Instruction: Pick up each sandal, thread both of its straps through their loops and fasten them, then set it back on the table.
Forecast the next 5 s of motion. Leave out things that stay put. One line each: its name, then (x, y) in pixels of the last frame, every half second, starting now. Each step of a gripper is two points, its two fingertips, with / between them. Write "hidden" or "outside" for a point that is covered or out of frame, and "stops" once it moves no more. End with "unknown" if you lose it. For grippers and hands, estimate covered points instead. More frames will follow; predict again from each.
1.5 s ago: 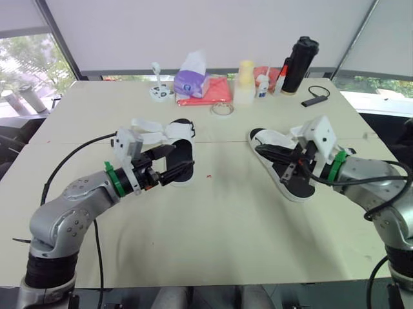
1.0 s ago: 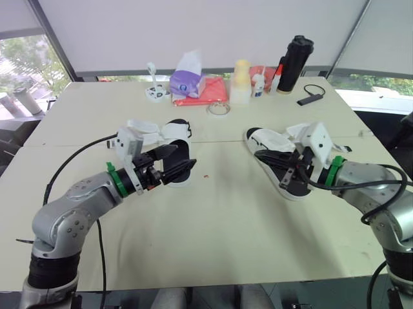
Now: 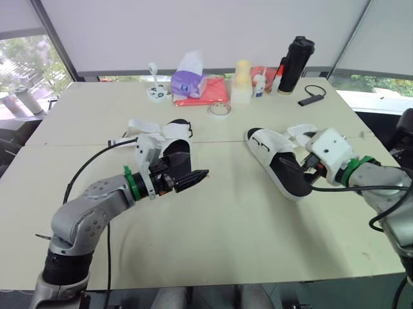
white and black strap sandal: (281, 161) (279, 160) (276, 159) (271, 161) (263, 166) (257, 199) (253, 197) (254, 200) (250, 201) stops
left gripper: (189, 154)/(209, 171) (191, 154)/(211, 170) (192, 154)/(212, 169) (194, 153)/(213, 168) (195, 150)/(214, 165) (199, 145)/(217, 162) (200, 146)/(217, 164) (201, 145)/(218, 164) (201, 146)/(219, 164) (197, 157)/(213, 178) (202, 184)/(206, 193)
right gripper: (279, 158)/(283, 161) (271, 151)/(274, 156) (263, 143)/(266, 152) (253, 141)/(257, 151) (242, 148)/(246, 158) (232, 193)/(236, 198) (231, 197)/(236, 201) (232, 201)/(236, 205) (225, 197)/(235, 205) (255, 184)/(264, 199) (256, 182)/(269, 173)

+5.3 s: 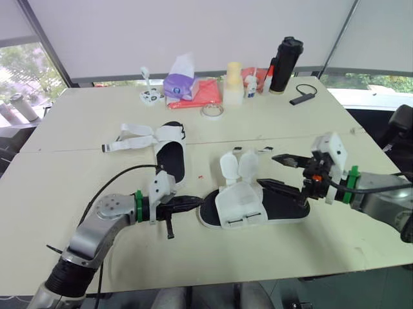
white and black strap sandal: (250, 201) (252, 202) (254, 202) (254, 202) (254, 202) (254, 202) (254, 202) (256, 202) (256, 205) stops
left gripper: (205, 201)/(202, 203) (216, 207)/(214, 210) (227, 214)/(226, 217) (228, 214)/(226, 217) (228, 214)/(227, 217) (228, 214)/(227, 217) (229, 214)/(228, 217) (230, 214)/(229, 217) (230, 214)/(229, 217) (231, 214)/(230, 217) (232, 218)/(230, 221)
right gripper: (256, 180)/(272, 158) (253, 172)/(270, 153) (250, 163)/(268, 149) (247, 149)/(262, 145) (243, 135)/(255, 141) (239, 121)/(249, 138) (245, 122)/(247, 127) (241, 123)/(245, 126) (254, 221)/(256, 218) (268, 252)/(264, 223) (268, 255)/(269, 231)

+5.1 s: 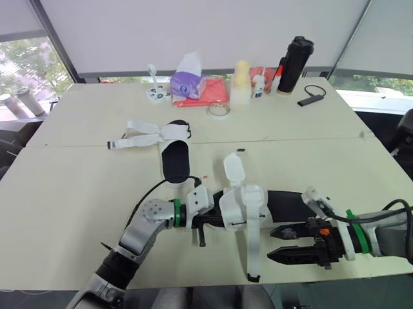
white and black strap sandal: (257, 208) (256, 207) (254, 206) (255, 205) (256, 205) (256, 205) (256, 205) (256, 205) (258, 205) (260, 206) (266, 212)
right gripper: (267, 256)/(270, 234) (257, 254)/(260, 242) (248, 253)/(250, 249) (245, 226)/(248, 225) (245, 193)/(247, 192) (243, 193)/(245, 192) (241, 194)/(243, 192) (241, 194)/(243, 193) (244, 196)/(247, 194) (247, 200)/(249, 198) (247, 209)/(250, 207)

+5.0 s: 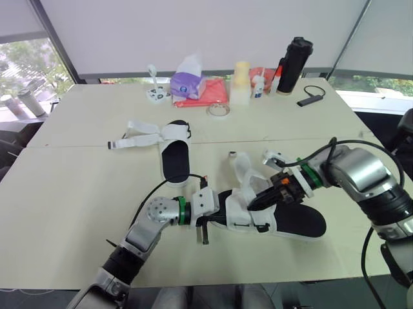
white and black strap sandal: (266, 212) (266, 212) (266, 212) (266, 212) (266, 212) (266, 212) (266, 211) (265, 209) (264, 208) (259, 195) (258, 192)
right gripper: (247, 209)/(250, 207) (253, 220)/(256, 218) (265, 231)/(267, 218) (276, 242)/(278, 219) (263, 248)/(271, 227) (257, 258)/(266, 242) (259, 271)/(265, 261) (262, 284)/(264, 279) (263, 251)/(266, 248) (253, 203)/(256, 201) (245, 193)/(250, 178)

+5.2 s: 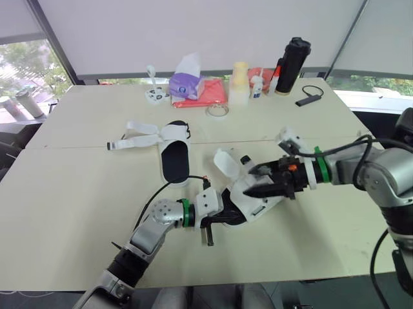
white and black strap sandal: (258, 192) (258, 192) (258, 192) (259, 196) (261, 202) stops
left gripper: (240, 215)/(239, 218) (240, 214)/(238, 217) (239, 214)/(238, 217) (236, 211)/(235, 214) (234, 207)/(233, 210) (236, 206)/(235, 210) (239, 205)/(237, 209) stops
right gripper: (243, 192)/(248, 172) (259, 186)/(267, 171) (265, 200)/(276, 187) (259, 218)/(271, 199) (259, 231)/(272, 206) (265, 221)/(277, 195) (274, 190)/(283, 166) (256, 178)/(262, 167) (247, 171)/(251, 167) (244, 166)/(247, 165) (242, 162)/(244, 164)

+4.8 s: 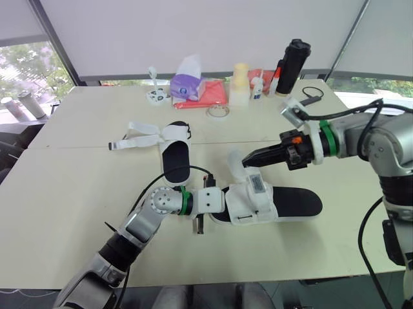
right gripper: (242, 163)/(244, 165) (243, 162)/(245, 163) (244, 160)/(246, 162) (245, 159)/(247, 160) (248, 171)/(250, 172) (251, 178)/(260, 168) (244, 169)/(253, 160) (233, 160)/(237, 161) (229, 170)/(232, 171) (215, 168)/(219, 169) (210, 150)/(214, 152)

